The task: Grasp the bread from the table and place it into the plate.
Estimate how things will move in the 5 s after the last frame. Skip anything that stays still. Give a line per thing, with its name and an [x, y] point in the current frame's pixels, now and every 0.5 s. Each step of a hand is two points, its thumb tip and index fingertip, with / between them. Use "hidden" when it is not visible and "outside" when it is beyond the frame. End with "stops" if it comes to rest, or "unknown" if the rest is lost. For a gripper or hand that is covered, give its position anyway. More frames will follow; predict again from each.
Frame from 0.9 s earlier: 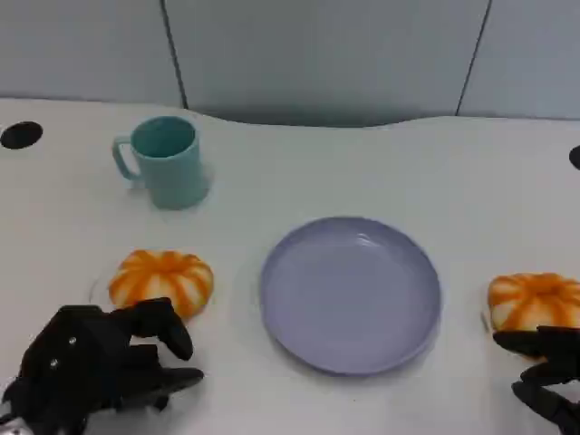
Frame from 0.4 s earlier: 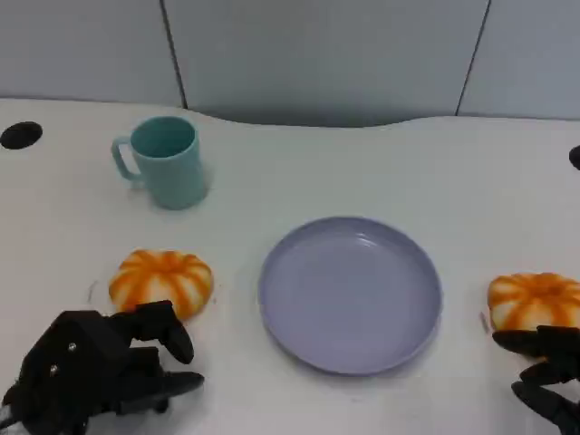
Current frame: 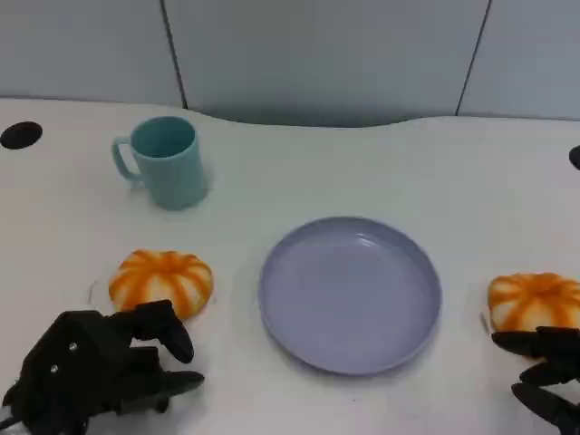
orange and white bread bun: [161, 288] [161, 288] [161, 288] [161, 288] [161, 288] [161, 288] [161, 288] [166, 284] [187, 263] [221, 252] [274, 254]
left black robot hand: [203, 378]/[188, 361] [177, 334]/[188, 289] [150, 331]/[191, 215] [150, 324]/[193, 220] [168, 319]/[187, 238] [167, 317]/[187, 243] [166, 315]/[187, 248] [167, 308]/[190, 246] [179, 292]/[205, 225] [207, 282]/[237, 216] [257, 282]/[297, 225]
right black robot hand: [512, 388]/[492, 337] [505, 390]/[486, 338] [495, 385]/[477, 336] [491, 386]/[473, 336] [493, 388]/[474, 336] [498, 389]/[478, 337] [503, 390]/[483, 337] [505, 390]/[485, 337] [503, 388]/[483, 335] [499, 386]/[480, 333] [492, 384]/[474, 331]

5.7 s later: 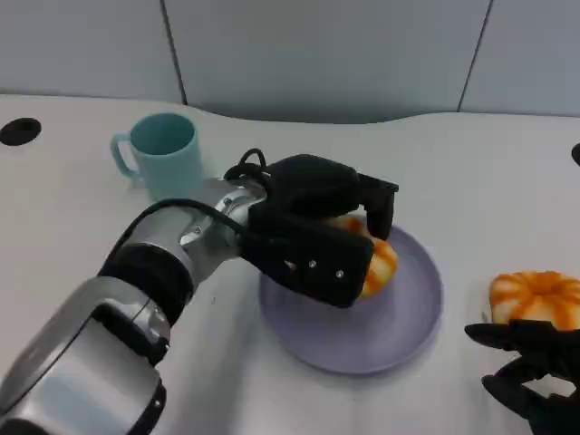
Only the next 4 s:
orange and white bread bun: [349, 257] [355, 274] [360, 284] stops
left black robot hand: [327, 283]/[381, 237] [322, 273]/[393, 204] [293, 276]/[358, 191] [229, 298]/[255, 207] [207, 336]/[206, 295] [202, 358]/[188, 339] [202, 361]/[187, 345] [203, 357]/[188, 341] [204, 353]/[188, 337]
right black robot hand: [483, 381]/[466, 329] [484, 382]/[466, 330] [487, 384]/[468, 332] [493, 390]/[474, 336] [501, 391]/[480, 338] [510, 391]/[489, 337] [515, 390]/[494, 337] [517, 388]/[497, 337] [517, 385]/[498, 336]

